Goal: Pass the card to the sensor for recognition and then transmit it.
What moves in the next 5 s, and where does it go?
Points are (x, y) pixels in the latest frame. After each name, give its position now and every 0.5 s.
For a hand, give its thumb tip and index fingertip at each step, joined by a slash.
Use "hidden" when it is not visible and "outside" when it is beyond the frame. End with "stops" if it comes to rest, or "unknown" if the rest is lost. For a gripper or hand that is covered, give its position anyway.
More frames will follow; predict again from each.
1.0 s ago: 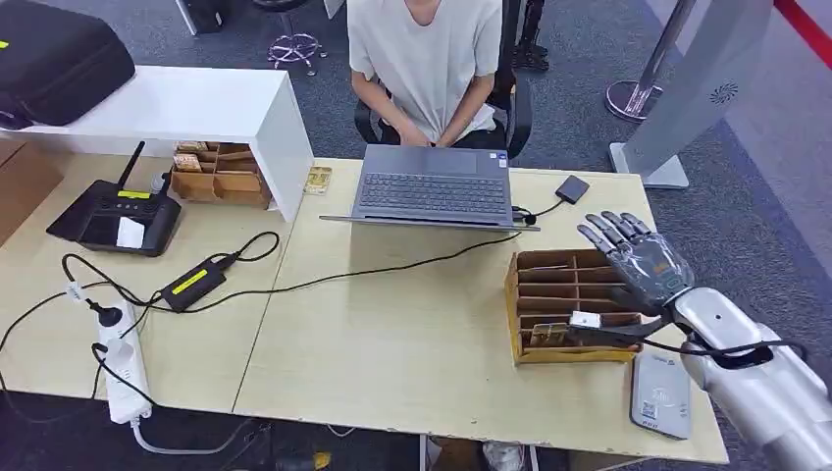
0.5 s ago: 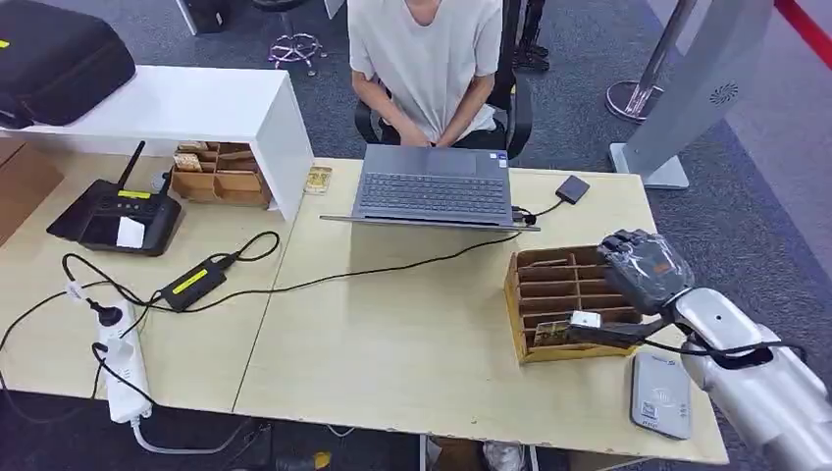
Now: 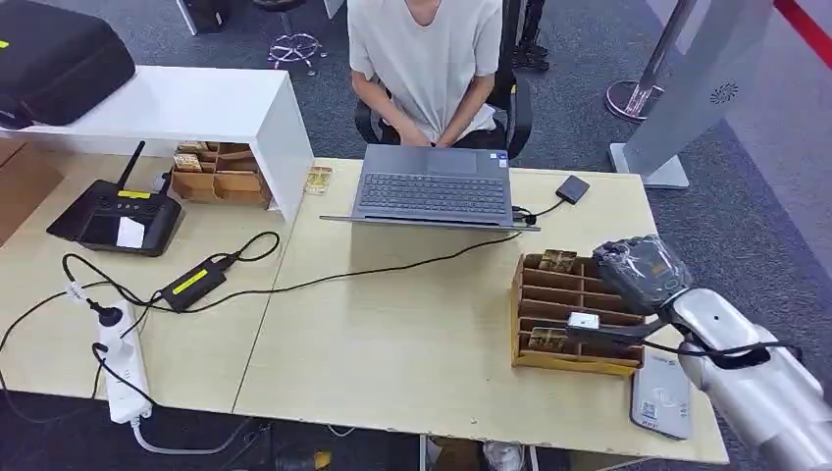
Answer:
robot hand: (605, 276)/(595, 259) (599, 257)/(589, 241) (582, 208)/(571, 191) (549, 115)/(536, 91) (452, 111)/(437, 86) (454, 120)/(438, 95) (474, 114)/(462, 78) (495, 108)/(486, 61) outside outside outside
human hand on the right: (434, 144)/(430, 154) (434, 144)/(430, 154) (449, 134)/(449, 146) (487, 108)/(494, 126) (458, 134)/(473, 133) (445, 140)/(459, 135) (385, 142)/(389, 150) (326, 143)/(320, 165) (371, 142)/(368, 159) (416, 140)/(416, 152) (437, 140)/(436, 150)

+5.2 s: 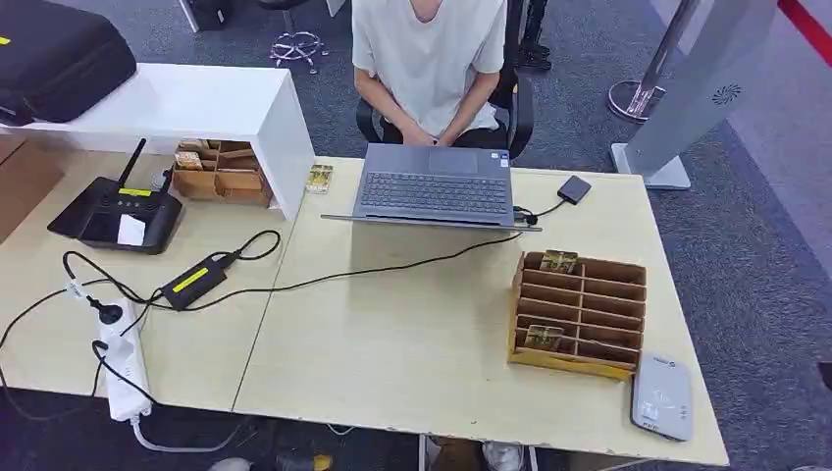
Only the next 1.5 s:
human hand on the right: (438, 140)/(437, 150) (450, 146)/(459, 148) (444, 143)/(457, 152) (438, 140)/(454, 155)

